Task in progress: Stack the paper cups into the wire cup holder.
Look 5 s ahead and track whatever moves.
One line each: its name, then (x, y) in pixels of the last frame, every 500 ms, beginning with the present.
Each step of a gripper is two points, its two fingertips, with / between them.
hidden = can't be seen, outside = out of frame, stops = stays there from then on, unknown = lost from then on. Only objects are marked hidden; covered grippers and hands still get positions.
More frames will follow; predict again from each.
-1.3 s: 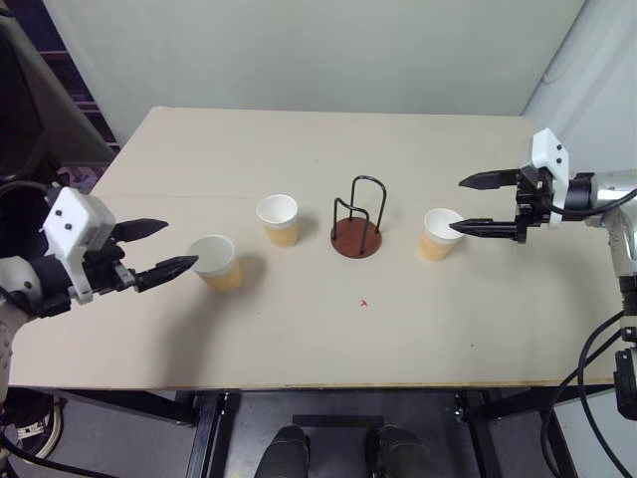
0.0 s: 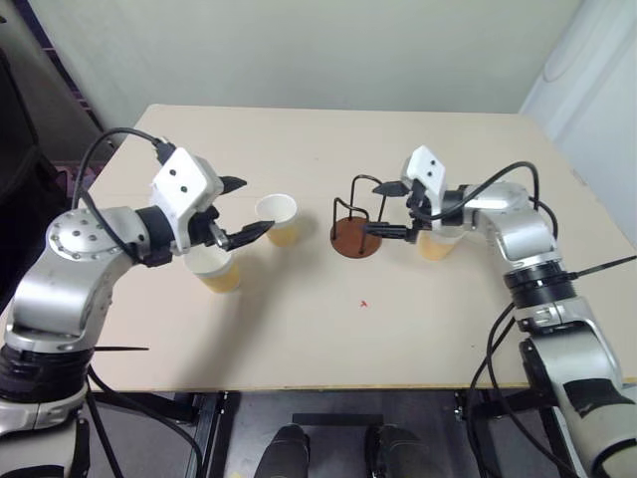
wire cup holder with wooden base: (357, 221) (356, 242) (354, 268) (355, 283) stops
tan and white paper cup: (440, 234) (440, 234) (440, 234) (440, 234) (436, 233) (430, 219) (418, 186) (390, 203) (364, 258) (354, 280) (356, 281)
left gripper: (247, 182)/(275, 222) (256, 211)/(276, 255) (264, 245)/(275, 293) (268, 255)/(276, 306) (288, 228)/(301, 277) (288, 212)/(305, 258) (259, 211)/(278, 257) (239, 213)/(258, 258) (220, 218)/(239, 264) (209, 235)/(223, 274) (203, 260)/(208, 285)
right gripper: (372, 191)/(362, 229) (366, 226)/(360, 251) (364, 264)/(364, 277) (379, 273)/(391, 304) (419, 241)/(429, 284) (430, 215)/(433, 248) (425, 194)/(423, 207) (401, 196)/(401, 214) (370, 193)/(380, 239) (353, 188)/(362, 245) (346, 182)/(347, 238)

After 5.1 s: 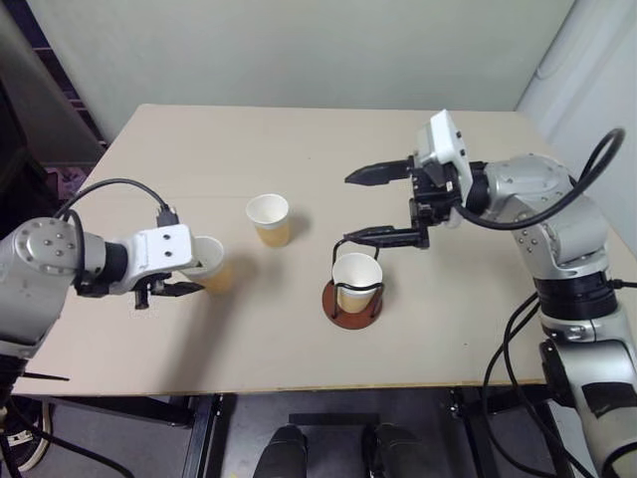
wire cup holder with wooden base: (352, 286) (355, 286) (357, 286) (362, 286) (364, 286) (364, 286) (364, 286) (369, 287) (367, 286) (365, 286) (362, 286)
tan and white paper cup: (356, 281) (358, 280) (358, 280) (363, 280) (365, 281) (365, 281) (365, 281) (371, 282) (369, 281) (366, 281) (363, 281)
tan and white paper cup: (206, 265) (265, 219) (339, 204) (356, 244) (367, 274) (367, 274) (367, 274) (373, 276) (371, 274) (368, 274) (364, 275)
tan and white paper cup: (270, 220) (274, 221) (274, 221) hidden hidden (284, 222) (277, 221) (300, 193) (346, 214) (360, 236) (361, 254)
left gripper: (202, 265)/(205, 287) (257, 233)/(260, 242) (324, 217)/(327, 228) (342, 238)/(338, 256) (343, 243)/(330, 271) (272, 215)/(272, 239) (279, 240)/(282, 246) (303, 212)/(307, 217) (341, 236)/(346, 242) (317, 254)/(322, 269) (260, 265)/(265, 293)
right gripper: (344, 180)/(343, 237) (399, 186)/(399, 241) (441, 187)/(442, 243) (454, 195)/(451, 252) (454, 196)/(449, 252) (420, 179)/(407, 229) (426, 187)/(413, 237) (439, 197)/(430, 249) (478, 202)/(468, 257) (486, 208)/(477, 260) (482, 217)/(476, 263)

